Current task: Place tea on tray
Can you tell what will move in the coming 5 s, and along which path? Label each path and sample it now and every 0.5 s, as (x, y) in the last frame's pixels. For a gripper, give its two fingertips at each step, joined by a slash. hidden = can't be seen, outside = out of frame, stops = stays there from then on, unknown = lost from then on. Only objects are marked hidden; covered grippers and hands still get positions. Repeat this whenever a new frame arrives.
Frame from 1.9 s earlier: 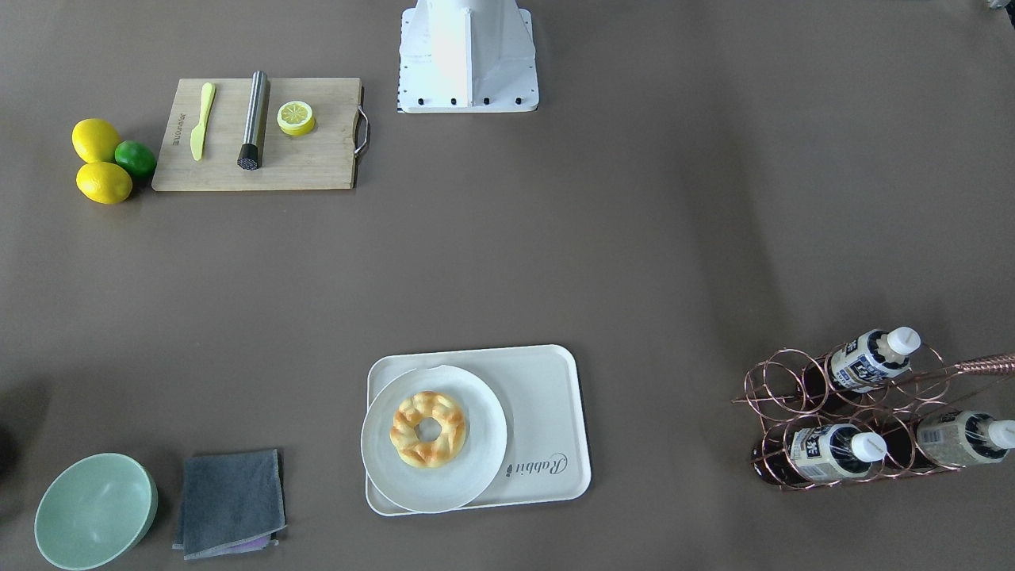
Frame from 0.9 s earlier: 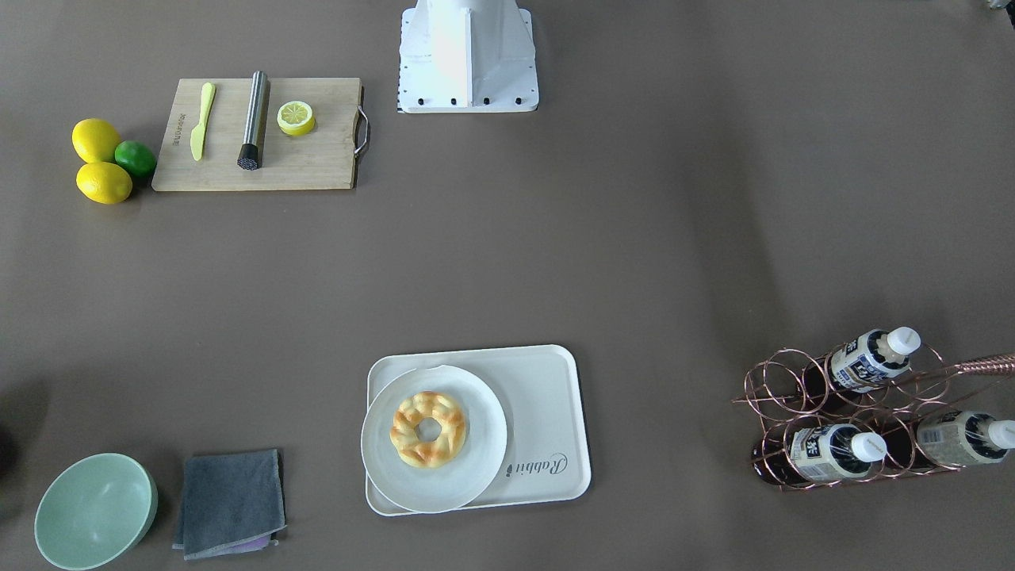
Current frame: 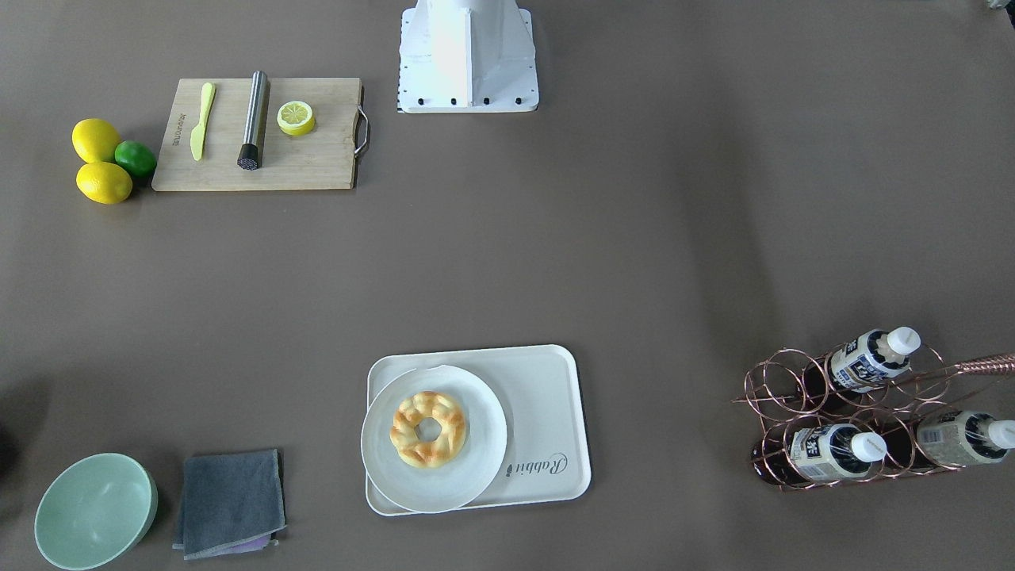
robot's left gripper: outside outside outside outside outside outside/(942, 295) (941, 325)/(871, 320) (925, 342)/(858, 335) (925, 346)/(864, 340) (907, 349)/(882, 346) (933, 342)/(908, 339)

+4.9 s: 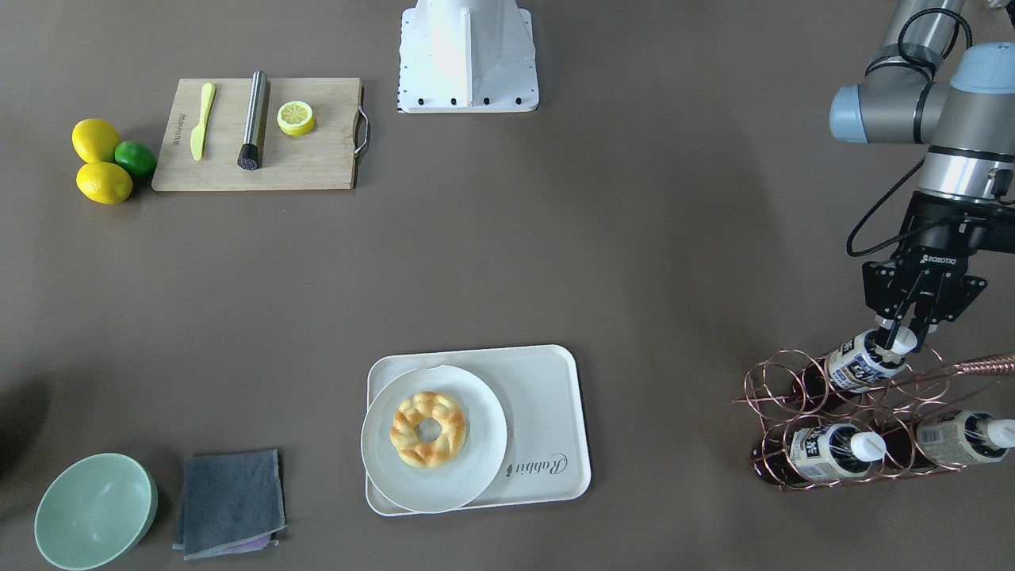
dark tea bottle with white cap: (856, 365) (898, 336) (939, 307) (890, 280) (776, 254) (661, 228) (519, 247) (491, 257) (492, 263) (494, 269) (499, 275)
robot's left gripper: (919, 344)/(893, 341) (962, 331)/(935, 328) outside (967, 209)/(935, 200) (734, 194)/(703, 183) (543, 194)/(516, 186) (498, 226)/(473, 220) (501, 239)/(477, 233) (503, 236)/(479, 231) stops

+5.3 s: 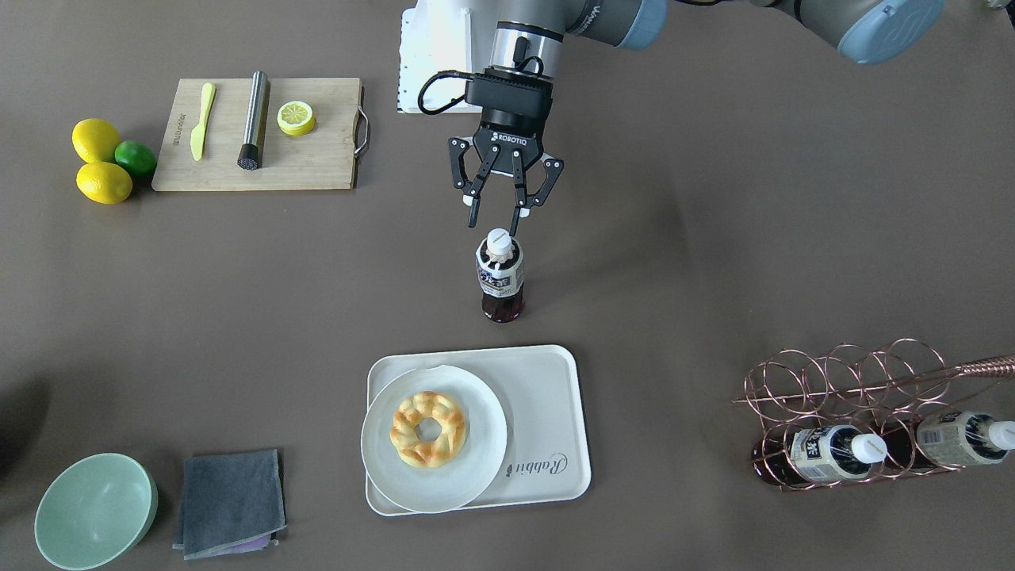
robot's left gripper: (513, 225)/(469, 213) (555, 218)/(487, 199) (655, 226)/(584, 204) (746, 235)/(677, 220) (813, 234)/(747, 216) (844, 235)/(782, 216) stops
robot's right gripper: outside outside (132, 261)/(57, 299) (342, 212)/(274, 261) (469, 168)/(405, 213) (527, 170)/(461, 204) (537, 218)/(473, 248) (534, 240)/(478, 265) (542, 241)/(491, 264) (538, 250)/(490, 270) (531, 256)/(501, 270)

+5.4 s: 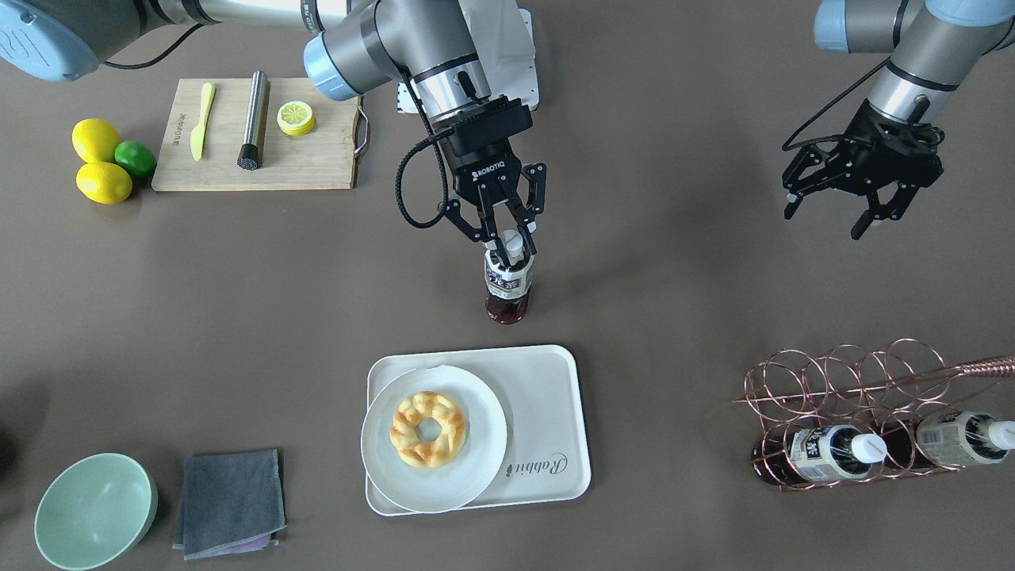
dark tea bottle with white cap: (507, 281) (522, 312) (537, 343) (546, 368) (542, 377) (539, 387) stops
robot's left gripper: (851, 236)/(789, 217) (854, 236)/(792, 216) (868, 229)/(806, 209) (871, 229)/(809, 209) (870, 230)/(807, 210) (870, 231)/(807, 210) (967, 225)/(900, 205) outside outside outside outside
robot's right gripper: (532, 259)/(509, 269) (535, 294)/(508, 305) (580, 367)/(552, 377) (577, 391)/(550, 400) (572, 396)/(546, 405) (587, 384)/(531, 404) (519, 376)/(444, 402) (289, 353)/(217, 362) (44, 292)/outside outside outside

